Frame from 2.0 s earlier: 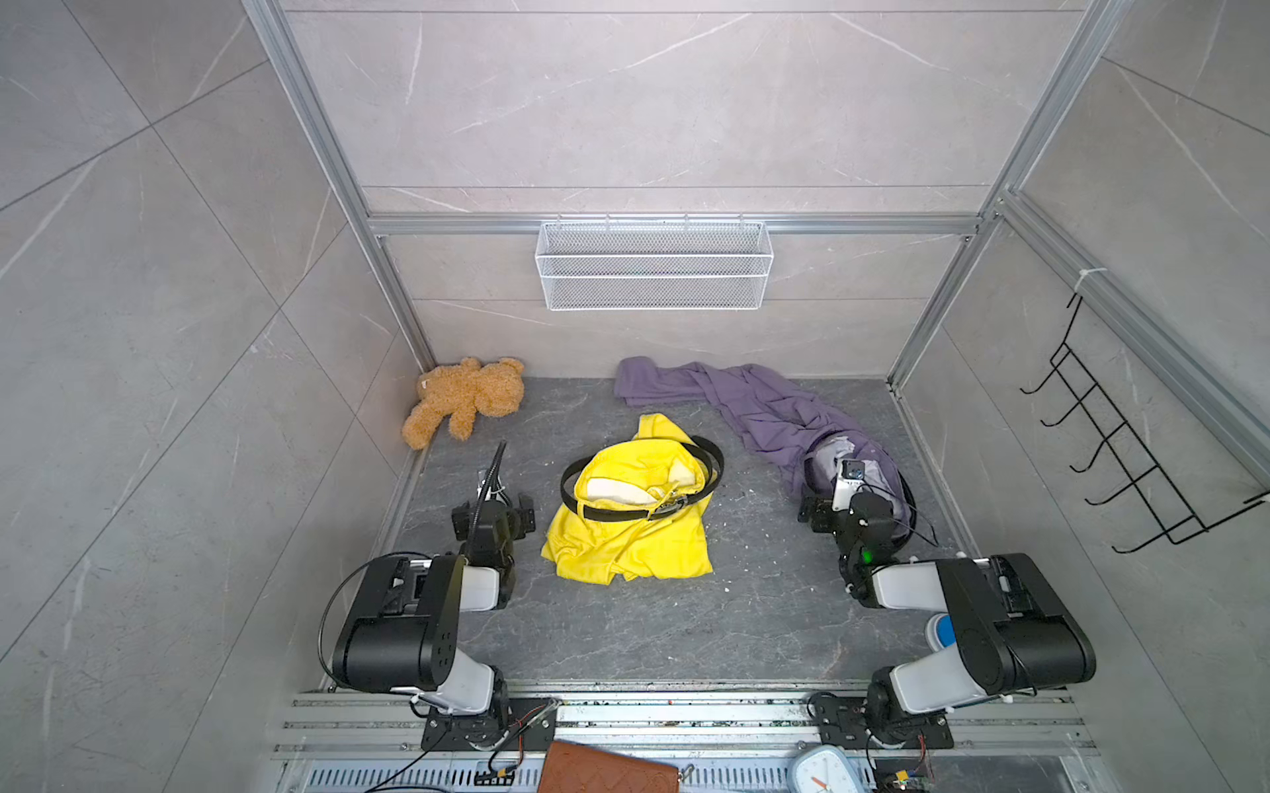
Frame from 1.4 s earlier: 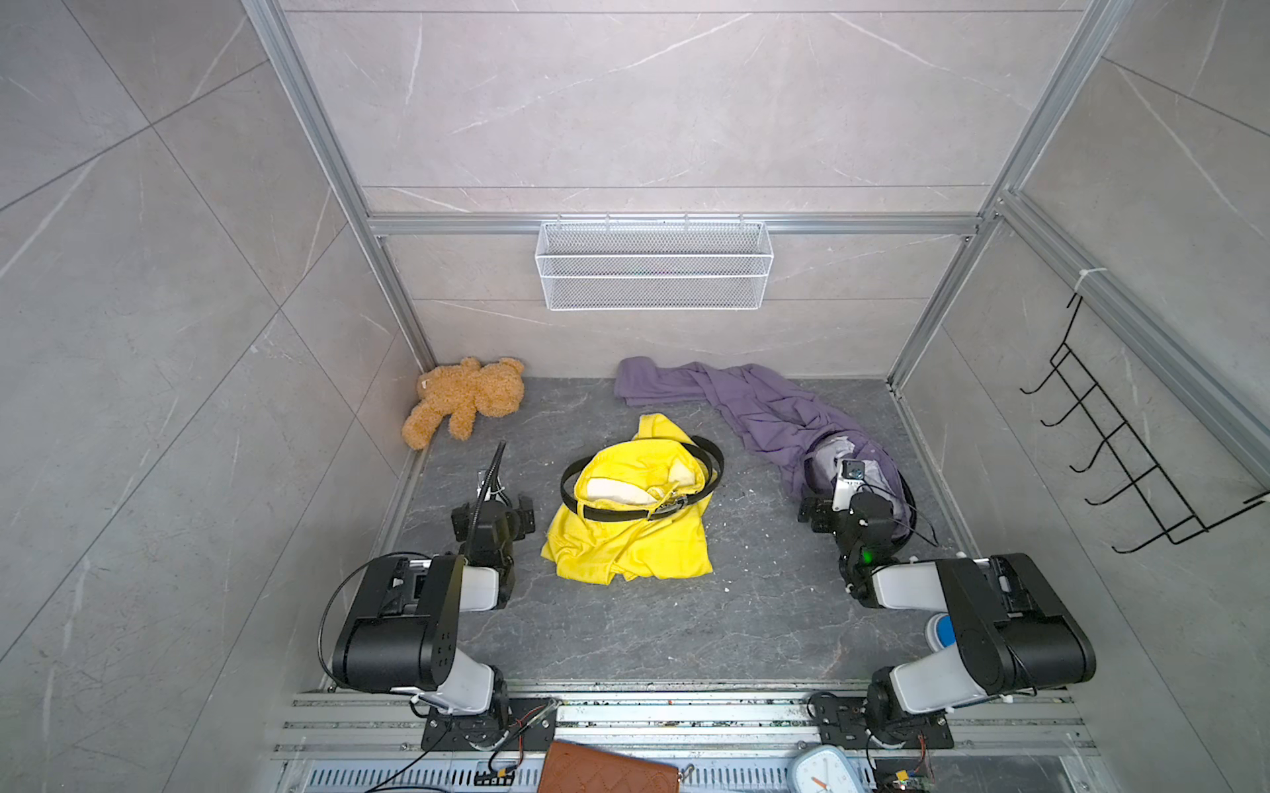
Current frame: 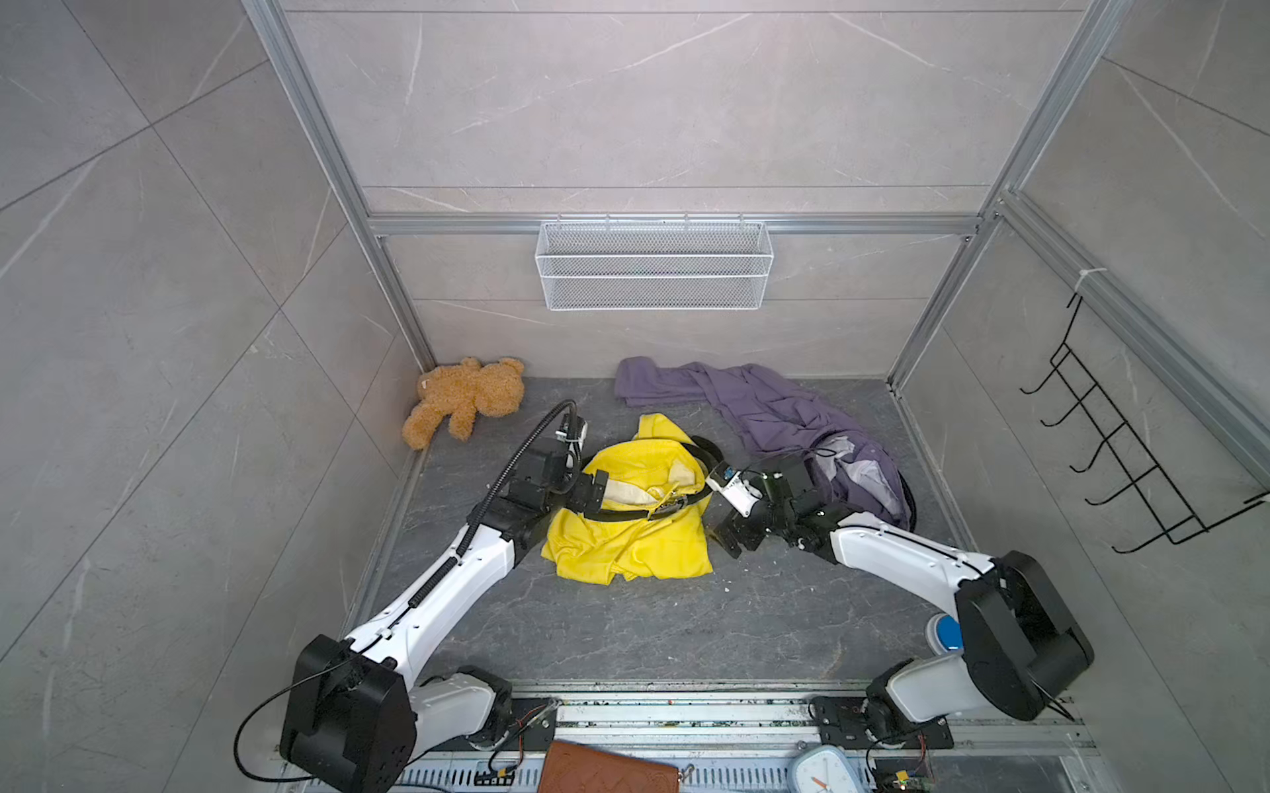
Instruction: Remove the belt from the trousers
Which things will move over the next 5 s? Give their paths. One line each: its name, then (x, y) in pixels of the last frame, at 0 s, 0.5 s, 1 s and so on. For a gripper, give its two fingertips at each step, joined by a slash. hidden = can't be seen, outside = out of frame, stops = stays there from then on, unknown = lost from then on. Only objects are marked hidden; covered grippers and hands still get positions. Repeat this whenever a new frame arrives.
black belt with metal buckle: (643, 480) (643, 480) (643, 480) (643, 480) (646, 480) (659, 472) (662, 474) (660, 482) (654, 497) (647, 512) (643, 522)
robot's left gripper: (551, 460)/(600, 475) (566, 484)/(612, 505) (569, 483)/(613, 506) (567, 485)/(612, 508) (564, 458)/(610, 487) (590, 456)/(621, 505) (610, 443)/(628, 481) (626, 450)/(638, 482) (628, 487)/(628, 487) (613, 497)/(613, 497) (614, 496)/(614, 497)
robot's right gripper: (706, 532)/(733, 496) (683, 512)/(695, 472) (674, 512)/(678, 478) (679, 508)/(679, 498) (679, 507)/(678, 496) (693, 495)/(690, 485) (694, 499)/(691, 489) (694, 503)/(690, 493) (696, 503)/(693, 478) (668, 556)/(677, 512) (635, 535)/(659, 497)

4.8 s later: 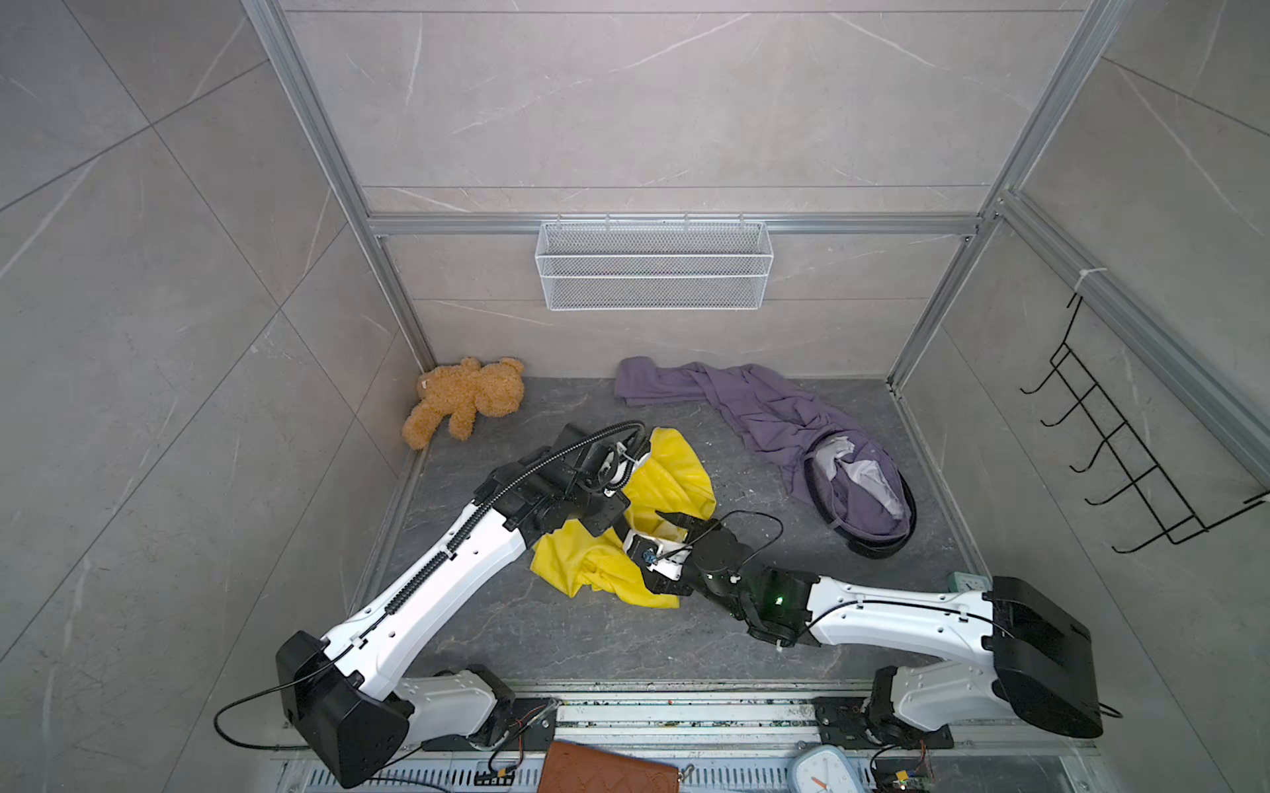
black belt with metal buckle: (643, 521) (644, 522) (648, 523) (662, 521) (669, 512) (668, 514) (667, 516) (665, 517) (663, 512) stops
robot's left gripper: (613, 496)/(614, 496) (592, 508)/(595, 510) (569, 488)/(595, 502) (557, 488)/(590, 506) (588, 469)/(615, 499) (598, 459)/(621, 487) (626, 467)/(638, 485) (625, 474)/(625, 475) (603, 479)/(604, 480) (603, 490)/(604, 491) (597, 489)/(606, 496)
robot's right gripper: (638, 555)/(657, 512) (647, 568)/(665, 526) (639, 582)/(647, 554) (653, 544)/(652, 536) (668, 525)/(664, 519) (665, 526)/(663, 520) (665, 524)/(662, 518) (671, 525)/(674, 506) (663, 558)/(676, 518) (646, 509)/(651, 499) (662, 523)/(662, 513)

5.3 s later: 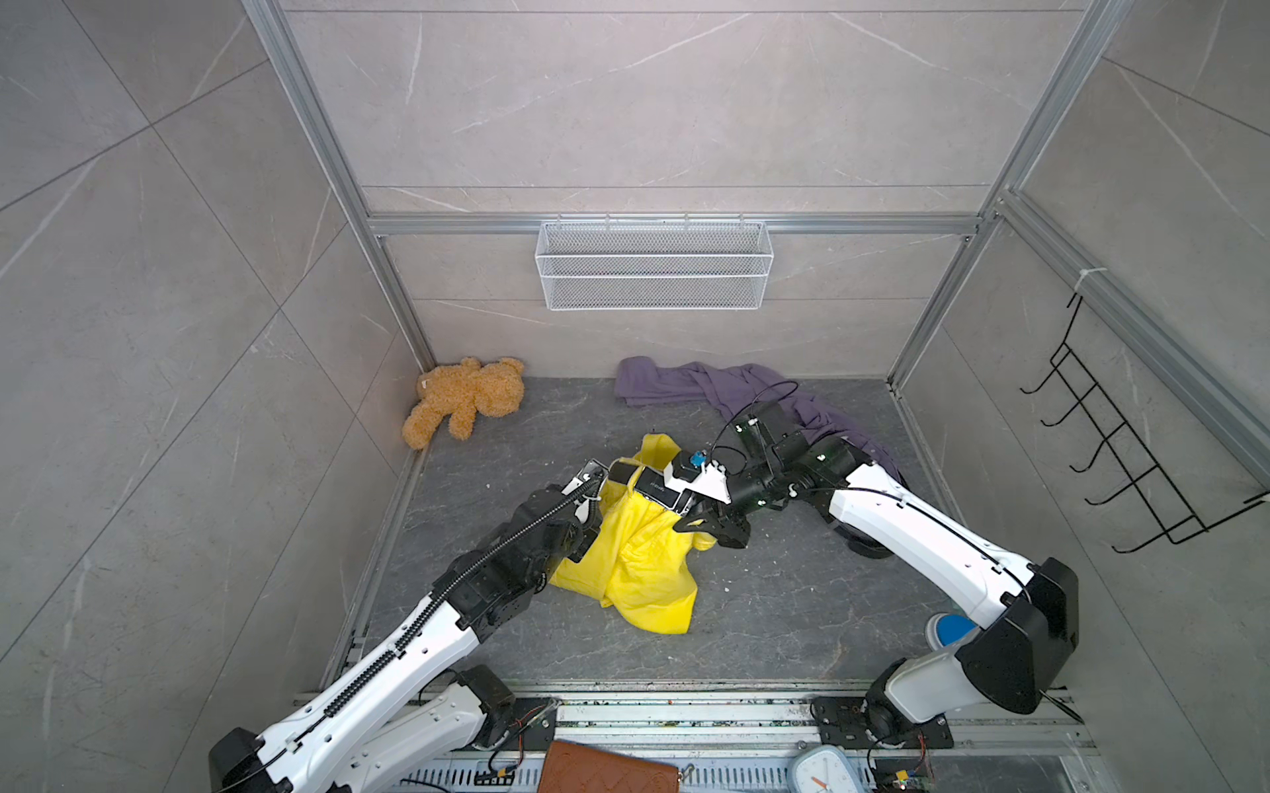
black belt with metal buckle: (673, 500) (673, 500) (674, 500) (675, 500) (675, 500) (674, 501) (655, 513) (644, 513) (647, 518) stops
robot's left gripper: (571, 489)/(595, 505) (596, 486)/(622, 510) (597, 466)/(624, 490) (606, 470)/(631, 494) (622, 464)/(644, 486) (641, 468)/(642, 469) (598, 501)/(599, 501) (589, 527)/(590, 528) (595, 531)/(596, 532) (600, 534)/(601, 534) (605, 534)/(607, 535)
robot's right gripper: (675, 529)/(674, 520) (680, 531)/(679, 522) (681, 531)/(679, 522) (681, 531)/(680, 522) (681, 532)/(679, 524) (682, 527)/(681, 517) (677, 538)/(691, 495) (644, 532)/(663, 491) (630, 523)/(637, 490) (624, 528)/(630, 498) (623, 524)/(627, 502)

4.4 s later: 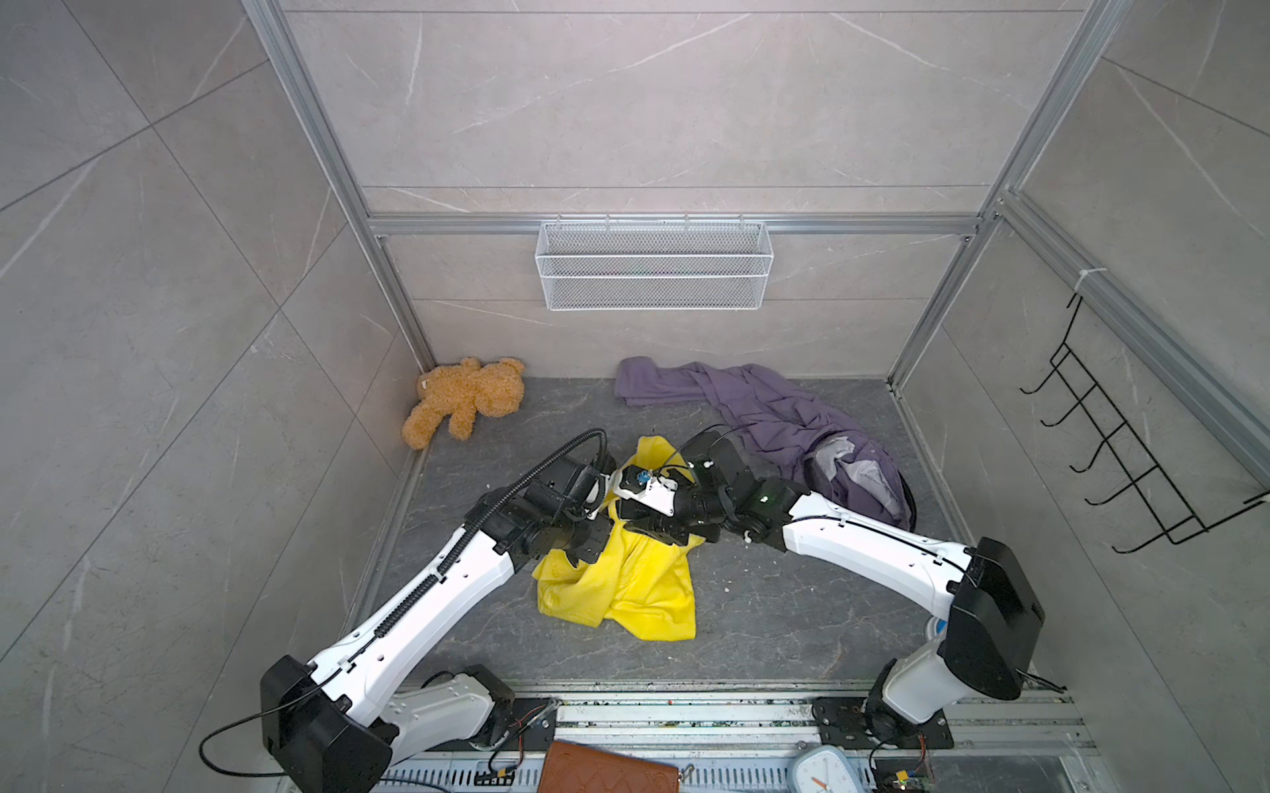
robot's left gripper: (598, 533)/(600, 534) (604, 535)/(606, 536) (608, 538)/(609, 538) (616, 542)/(617, 543) (612, 547)/(613, 547) (614, 547)/(616, 548) (618, 551)/(619, 551) (622, 552)/(624, 552) (621, 549)/(622, 549) (602, 530)/(602, 530) (604, 524)/(605, 524)
robot's right gripper: (625, 527)/(631, 499) (622, 524)/(628, 498) (627, 528)/(631, 506) (639, 532)/(644, 508) (633, 537)/(640, 502) (638, 531)/(645, 497) (639, 535)/(643, 502) (643, 533)/(645, 512) (655, 525)/(658, 506) (658, 512)/(663, 494) (661, 505)/(666, 488)

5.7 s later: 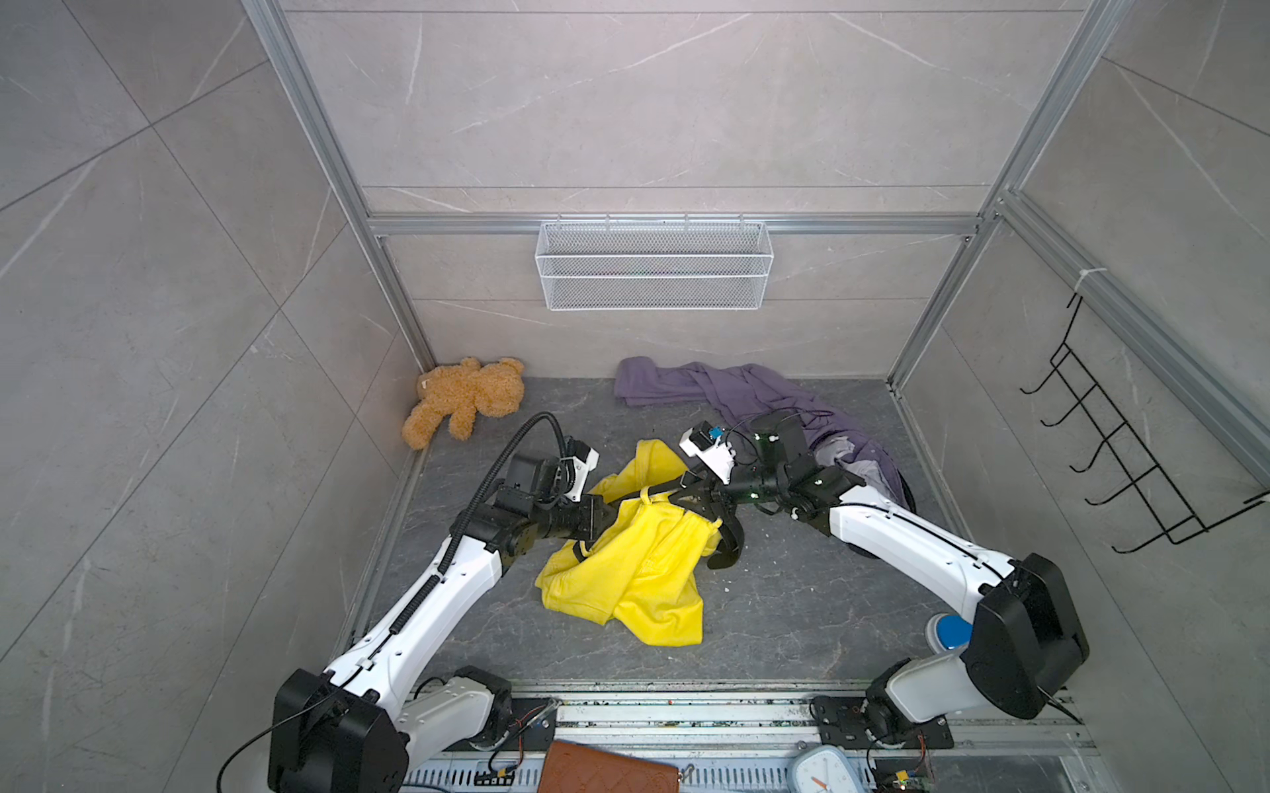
robot's left gripper: (607, 517)/(608, 517) (566, 517)/(567, 517) (540, 508)/(578, 511) (589, 497)/(621, 514) (607, 485)/(631, 501) (618, 485)/(632, 494) (629, 486)/(630, 487) (625, 493)/(626, 493) stops
robot's right gripper: (672, 496)/(679, 481) (700, 481)/(708, 467) (671, 480)/(678, 462) (666, 478)/(672, 460) (664, 482)/(670, 464) (661, 485)/(666, 466) (655, 483)/(662, 465) (646, 508)/(653, 478) (653, 507)/(661, 480) stops

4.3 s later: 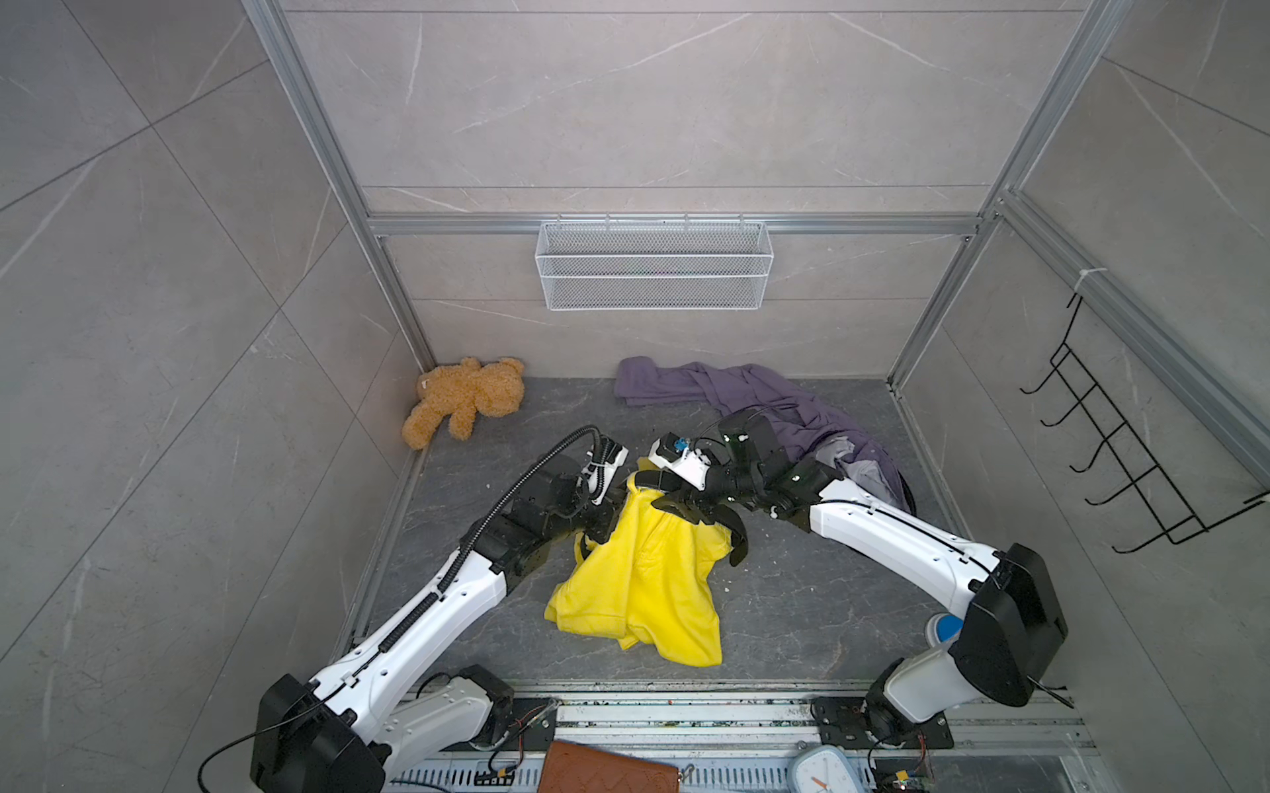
black belt with metal buckle: (669, 506) (669, 507) (669, 507) (669, 506) (669, 504) (663, 504) (659, 503) (654, 501) (649, 496) stops
robot's left gripper: (622, 495)/(624, 496) (621, 498)/(622, 499) (621, 498)/(622, 499) (621, 501)/(623, 502) (618, 498)/(619, 499) (605, 494)/(607, 494) (604, 493)/(605, 493) (605, 500)/(606, 501) (605, 504)/(606, 504) (605, 514)/(606, 514) (598, 514)/(600, 514)
robot's right gripper: (653, 504)/(661, 479) (658, 510)/(664, 485) (658, 507)/(664, 486) (665, 496)/(671, 477) (668, 490)/(674, 474) (669, 490)/(675, 474) (667, 487)/(673, 471) (660, 488)/(668, 469) (661, 479)/(677, 452) (651, 489)/(662, 459) (654, 499)/(653, 469)

